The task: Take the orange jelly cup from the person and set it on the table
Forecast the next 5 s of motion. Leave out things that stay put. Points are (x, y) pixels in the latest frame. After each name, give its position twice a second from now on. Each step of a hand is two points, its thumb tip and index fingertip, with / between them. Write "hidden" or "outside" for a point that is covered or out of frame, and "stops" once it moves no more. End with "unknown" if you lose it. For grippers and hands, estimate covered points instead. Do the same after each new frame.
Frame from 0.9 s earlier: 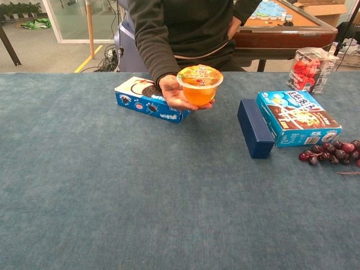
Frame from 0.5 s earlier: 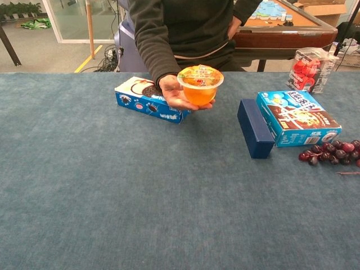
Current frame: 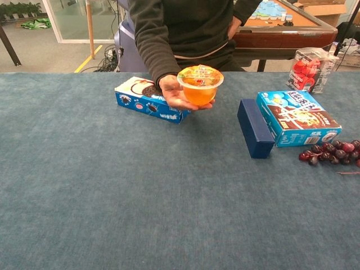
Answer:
orange jelly cup: (200, 84) (200, 84) (200, 84) (200, 84) (201, 83) (202, 74) (214, 73) (232, 105) (234, 130) (220, 138) (214, 140)
human hand on the left: (183, 86)/(214, 101) (183, 86)/(214, 101) (183, 86)/(214, 101) (183, 86)/(214, 101) (183, 86)/(213, 100) (184, 84)/(211, 95) (184, 83)/(206, 93) (183, 82)/(206, 87) (182, 82)/(204, 84) (181, 82)/(201, 82) (180, 82)/(196, 79)
white and black robot hand: outside (319, 108)/(284, 50) (253, 99)/(222, 48) (217, 96)/(188, 51) (204, 97)/(178, 58) (204, 90)/(180, 55) (215, 89)/(188, 58) (234, 122)/(205, 94) (236, 148)/(207, 122) (231, 148)/(196, 114) (263, 118)/(225, 71)

